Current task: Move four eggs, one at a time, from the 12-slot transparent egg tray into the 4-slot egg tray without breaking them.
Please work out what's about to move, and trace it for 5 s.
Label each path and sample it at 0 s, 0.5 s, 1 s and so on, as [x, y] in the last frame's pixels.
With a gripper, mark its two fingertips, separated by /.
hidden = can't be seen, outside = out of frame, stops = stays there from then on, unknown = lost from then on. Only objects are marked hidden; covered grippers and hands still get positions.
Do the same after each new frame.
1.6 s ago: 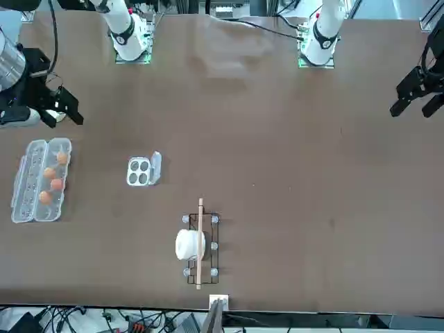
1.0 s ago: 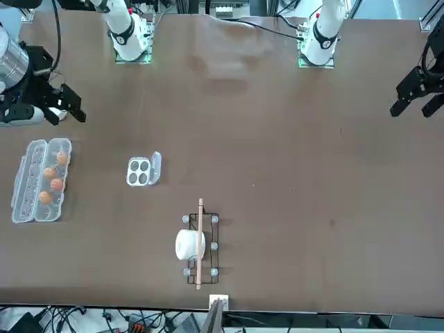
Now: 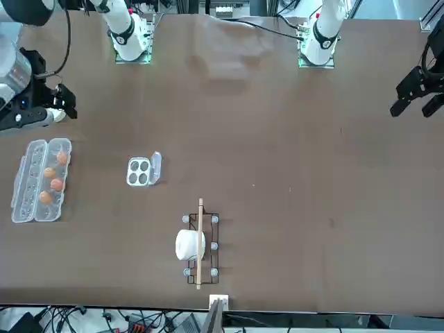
left gripper: [74, 117]/[52, 123] [69, 119]/[50, 133] [63, 122]/[48, 142] [59, 125]/[47, 149] [56, 132]/[48, 156] [56, 139]/[49, 162] [59, 142]/[52, 165] [62, 146]/[55, 167] [64, 147]/[58, 168] [65, 148]/[60, 168] [66, 150]/[61, 168]

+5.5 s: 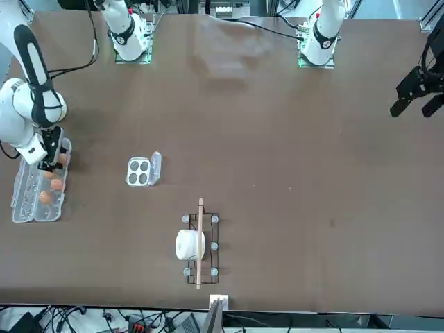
brown egg: [62, 158] [60, 156] [59, 155] [53, 146] [80, 147] [107, 153] [126, 158] hidden hidden hidden hidden
left gripper: [66, 151]/[62, 166] [63, 149]/[59, 164] [61, 147]/[56, 162] [57, 137]/[51, 153] [86, 139]/[77, 155] [112, 145]/[103, 160] [133, 151]/[123, 164] [138, 153]/[129, 167] [144, 156]/[135, 169] stops

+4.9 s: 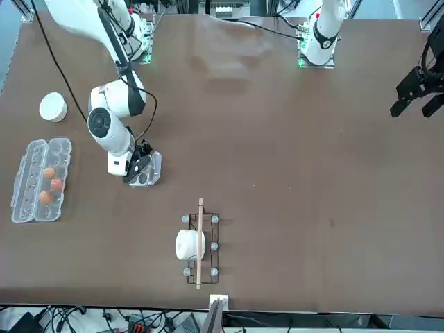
left gripper: [150, 156]/[140, 172] [137, 153]/[129, 169] [110, 150]/[96, 171] [91, 160]/[79, 181] [73, 169]/[62, 192] [61, 177]/[53, 200] [58, 174]/[53, 198] [61, 173]/[57, 196] stops

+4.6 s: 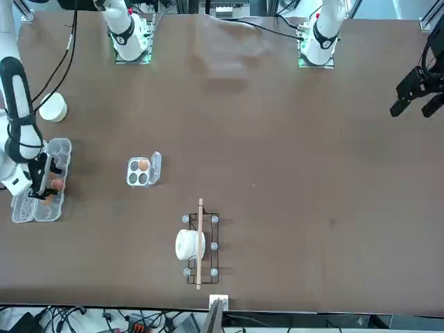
reddish-brown egg: [57, 185] [57, 185] [57, 185] [57, 185] [55, 183] [48, 178] [58, 173] [83, 176] [112, 180] [132, 183] [137, 179]
left gripper: [62, 171]/[58, 192] [63, 173]/[59, 193] [65, 174]/[60, 193] [63, 177]/[60, 193] [60, 175]/[57, 191] [52, 169]/[49, 185] [65, 166]/[58, 183] [90, 169]/[78, 184] [119, 175]/[109, 187] [140, 178]/[130, 191] [144, 173]/[136, 187]

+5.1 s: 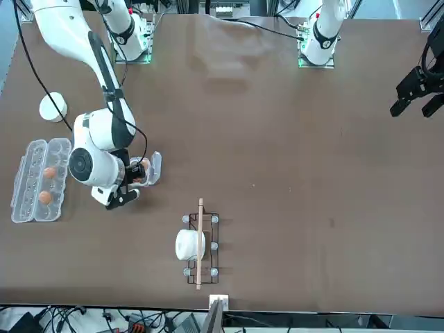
left gripper: [144, 173]/[137, 187] [146, 172]/[138, 186] [148, 172]/[139, 185] [149, 171]/[140, 187] [146, 170]/[136, 188] [130, 172]/[118, 187] [92, 169]/[76, 189] [73, 163]/[62, 185] [60, 162]/[53, 185] [55, 160]/[50, 184] [54, 160]/[49, 183]

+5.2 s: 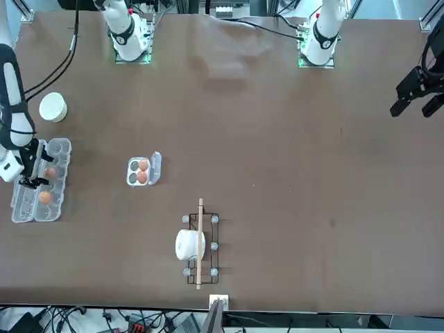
brown egg: [50, 173] [50, 173] [50, 173] [49, 172] [46, 168] [44, 161] [55, 157] [77, 156] [105, 161] hidden [132, 164]
left gripper: [53, 160]/[49, 182] [54, 161]/[50, 182] [55, 162]/[52, 181] [53, 163]/[51, 179] [50, 159]/[48, 176] [48, 153]/[44, 170] [60, 148]/[53, 165] [83, 148]/[74, 164] [112, 155]/[101, 168] [126, 155]/[117, 169] [134, 157]/[125, 171]

